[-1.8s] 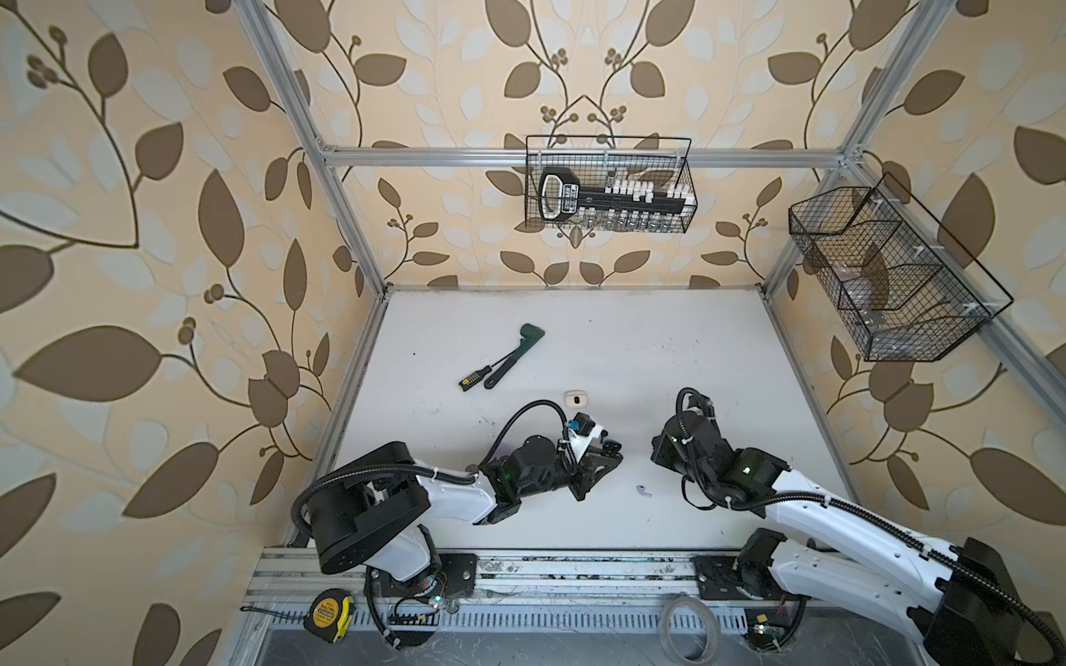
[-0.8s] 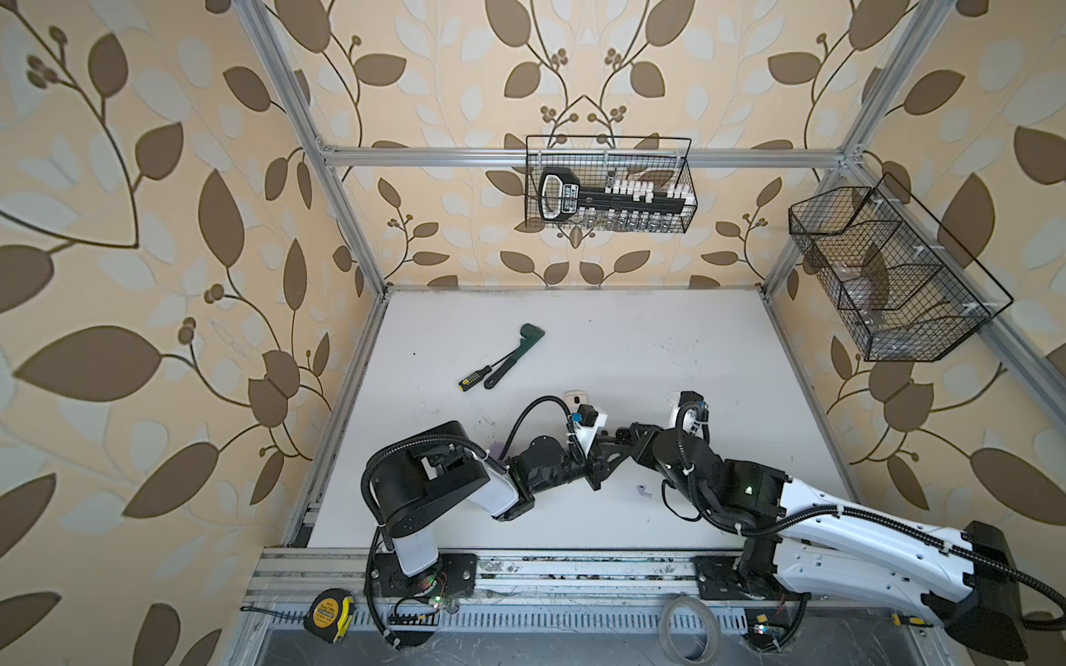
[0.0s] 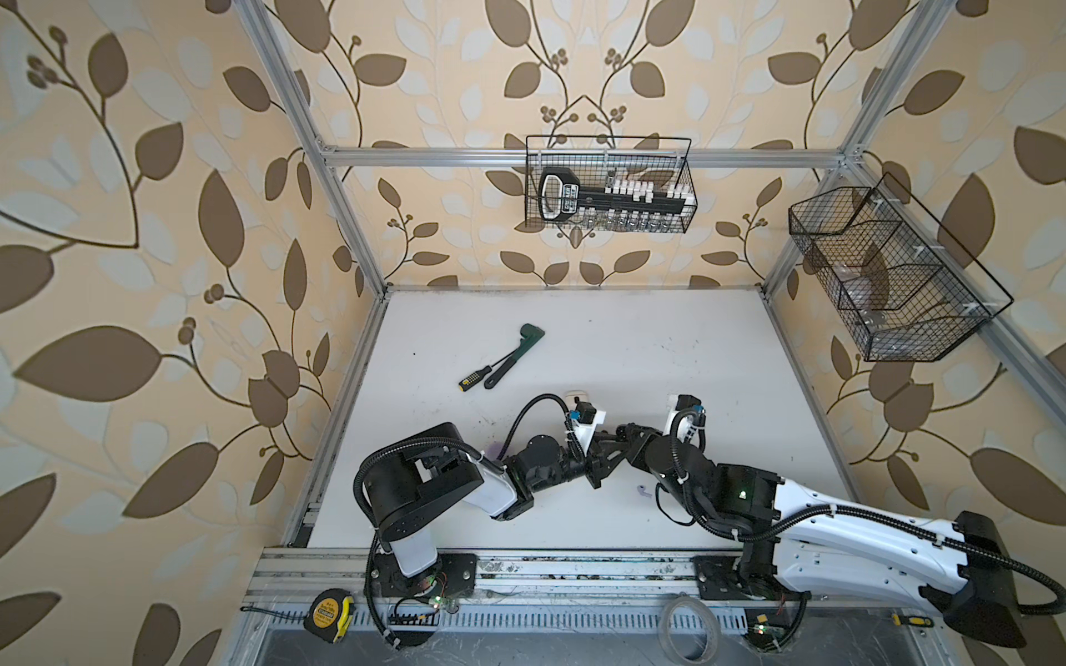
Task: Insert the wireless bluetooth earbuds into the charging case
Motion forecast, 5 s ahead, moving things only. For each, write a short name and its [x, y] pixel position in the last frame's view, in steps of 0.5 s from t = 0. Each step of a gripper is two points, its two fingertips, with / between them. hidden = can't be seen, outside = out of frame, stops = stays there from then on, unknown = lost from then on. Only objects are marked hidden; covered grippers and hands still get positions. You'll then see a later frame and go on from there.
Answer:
black charging case: [626, 435] [627, 435] [628, 435] [628, 434] [626, 432] [623, 431] [620, 437] [618, 443] [612, 444] [609, 441] [592, 431]
robot's left gripper: [628, 441]/[632, 446] [629, 441]/[632, 446] [629, 440]/[633, 444] [628, 440]/[632, 444] [626, 438]/[630, 443] [624, 433]/[628, 439] [620, 431]/[623, 438] [619, 448]/[621, 456] [612, 449]/[615, 457] stops
robot's right gripper: [629, 428]/[633, 429] [627, 431]/[631, 433] [631, 433]/[635, 435] [630, 435]/[633, 437] [625, 438]/[633, 442] [615, 438]/[635, 444] [651, 433]/[660, 434] [637, 439]/[643, 438] [624, 447]/[630, 446] [612, 452]/[617, 451] [605, 452]/[612, 450]

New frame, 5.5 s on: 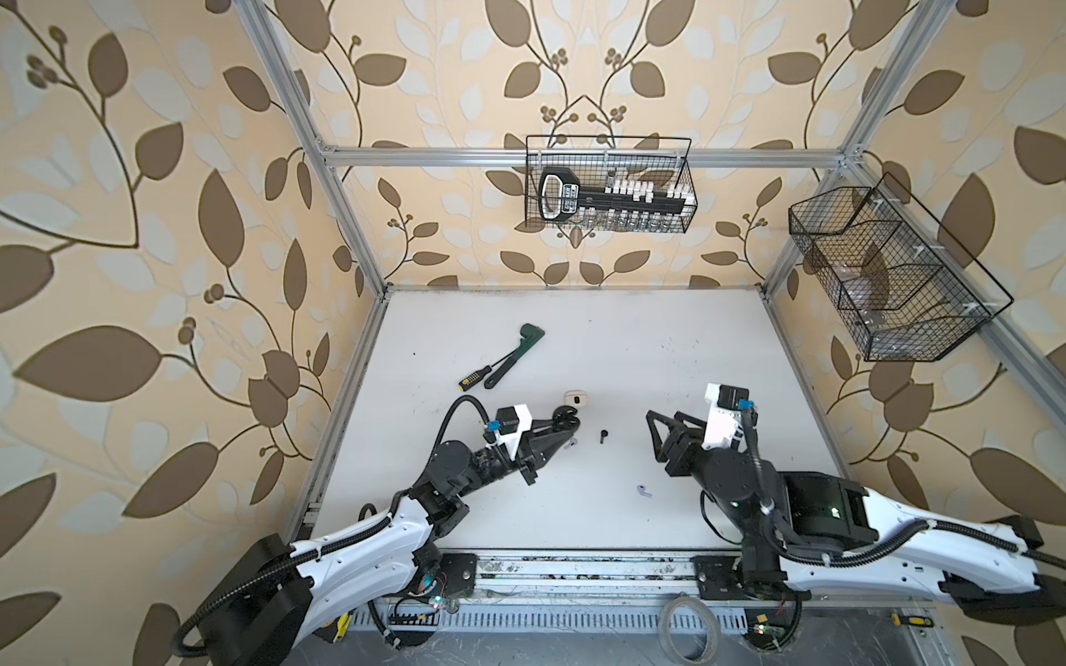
black charging case: [565, 418] [541, 411] [536, 415] [524, 394] [515, 378] [516, 382] [527, 387] [550, 397] [567, 406] stops
robot's left gripper: [566, 422]/[569, 429] [540, 418]/[543, 424] [538, 421]/[542, 427] [531, 405]/[535, 410] [516, 380]/[520, 382] [523, 386]/[527, 388] [525, 385]/[530, 387] [549, 397]/[553, 400] [572, 415]/[576, 420] stops
robot's right gripper: [648, 415]/[674, 417] [611, 435]/[640, 436] [594, 434]/[617, 434] [599, 435]/[613, 435] [597, 431]/[603, 431] [599, 430]/[603, 430] [614, 440]/[618, 440] [618, 421]/[622, 422] [604, 397]/[609, 398] [591, 393]/[596, 393] [580, 393]/[584, 393]

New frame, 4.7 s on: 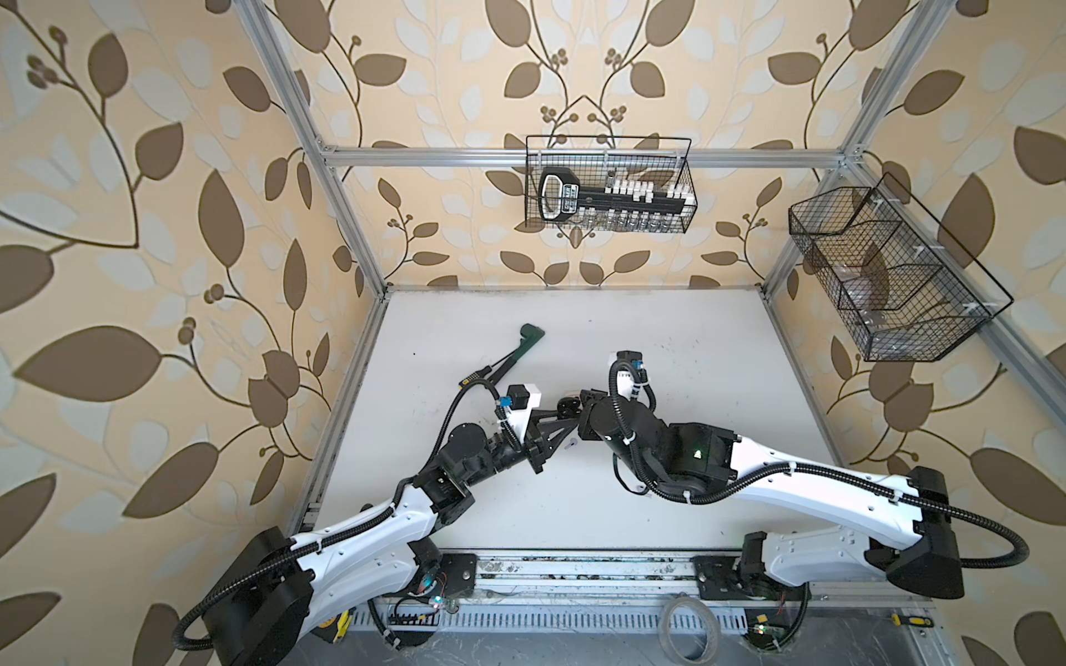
black charging case: [570, 410] [568, 410] [566, 408] [565, 411] [562, 410] [566, 420] [573, 433] [576, 443] [577, 453] [572, 449] [559, 429]
robot's left gripper: [571, 414]/[575, 419] [572, 414]/[576, 420] [571, 413]/[575, 418] [567, 415]/[571, 420] [563, 414]/[567, 419] [568, 427]/[571, 433] [576, 444]/[578, 452] [576, 446]/[578, 454] [578, 454]/[579, 463] [576, 441]/[579, 448] [550, 394]/[554, 394]
robot's right gripper: [584, 394]/[588, 394] [579, 394]/[583, 394] [573, 395]/[578, 395] [570, 405]/[575, 405] [566, 412]/[591, 411] [615, 395]/[637, 397] [578, 411]/[596, 408] [579, 427]/[597, 419] [580, 437]/[598, 424] [600, 428]/[618, 415] [638, 418]/[667, 413]

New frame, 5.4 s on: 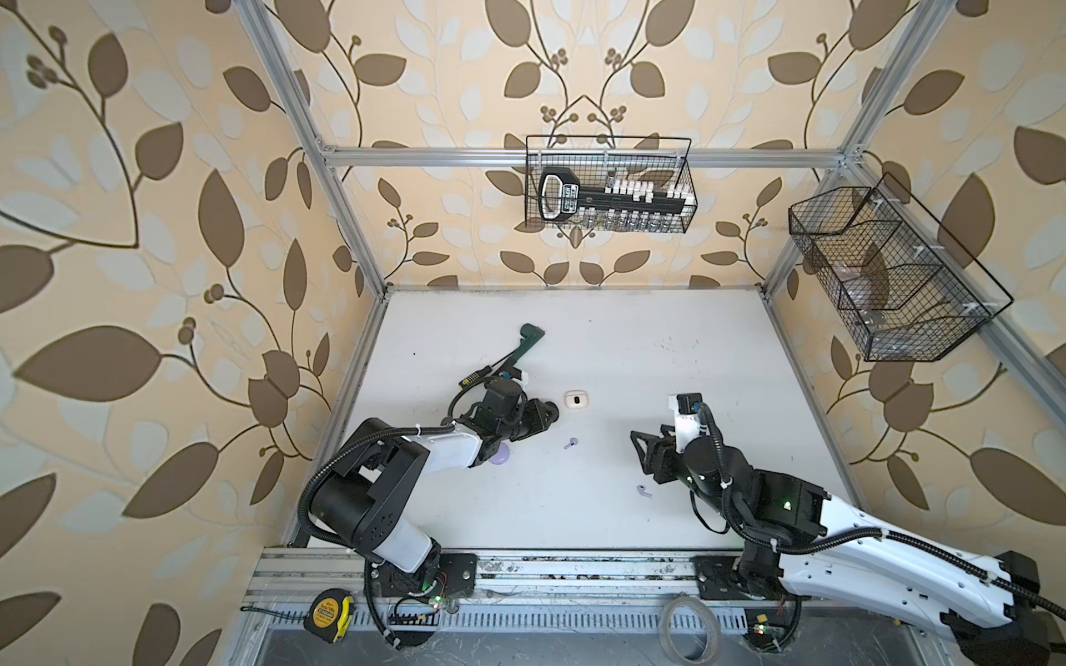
robot's left gripper: [551, 414]/[555, 413] [554, 417]/[559, 415] [543, 418]/[562, 411] [502, 404]/[536, 392] [432, 408]/[471, 390] [420, 413]/[458, 392] [410, 416]/[447, 391] stops
robot's right gripper: [632, 435]/[660, 429] [625, 441]/[652, 436] [620, 442]/[653, 436] [584, 448]/[615, 432] [540, 473]/[568, 446] [503, 461]/[523, 433] [497, 463]/[513, 431] [490, 473]/[504, 443] [491, 475]/[503, 450] [494, 473]/[505, 450] [495, 462]/[507, 440]

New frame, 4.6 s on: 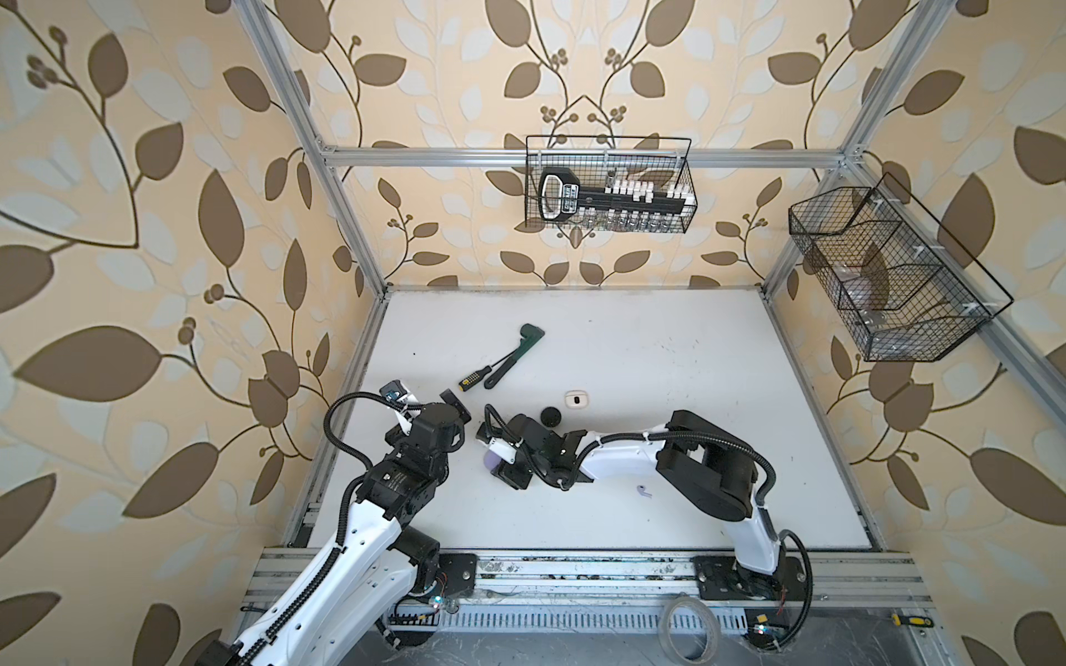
purple charging case: [495, 460] [497, 453] [519, 448] [537, 414] [538, 410] [535, 415] [533, 420] [532, 418] [530, 415] [530, 408] [542, 423]
robot's left gripper: [410, 418]/[448, 394] [410, 418]/[448, 394] [417, 417]/[454, 393] [469, 418]/[493, 413] [513, 427]/[528, 429] [521, 424]/[530, 426] [522, 423]/[531, 425] [524, 423]/[531, 425] [527, 423]/[530, 424] [528, 415]/[531, 416] [538, 426]/[540, 431]
robot's right gripper: [494, 471]/[506, 448] [494, 462]/[506, 440] [504, 460]/[513, 443] [532, 413]/[544, 395] [532, 422]/[544, 400] [526, 437]/[535, 412] [525, 438]/[534, 413] [524, 437]/[534, 412] [522, 432]/[531, 407] [536, 447]/[557, 401] [549, 431]/[569, 395]

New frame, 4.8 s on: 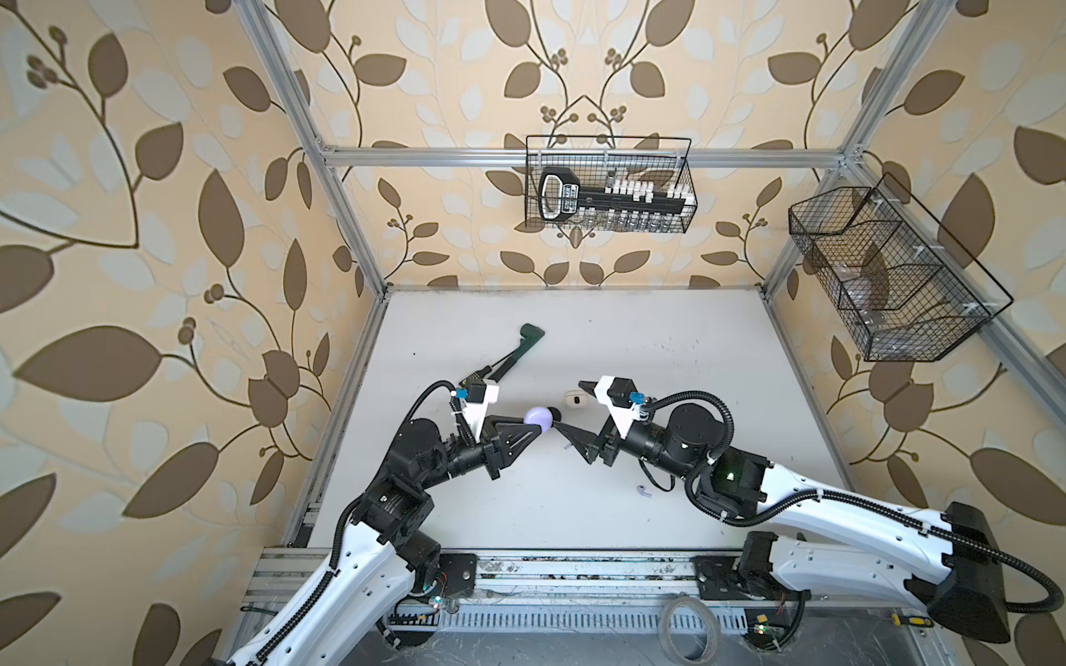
purple charging case: [538, 420] [551, 430] [553, 433] [540, 423] [526, 412] [510, 406] [501, 401] stops
robot's left gripper: [535, 423]/[538, 427] [545, 430]/[548, 435] [551, 442]/[553, 448] [539, 426]/[543, 431] [523, 419]/[527, 423] [505, 410]/[510, 413] stops
robot's right gripper: [555, 424]/[578, 387] [550, 429]/[569, 398] [562, 399]/[586, 378] [588, 393]/[617, 387] [584, 428]/[613, 426] [577, 434]/[605, 432] [564, 433]/[591, 430] [572, 440]/[594, 437] [575, 443]/[595, 440] [576, 454]/[597, 449] [577, 454]/[597, 451]

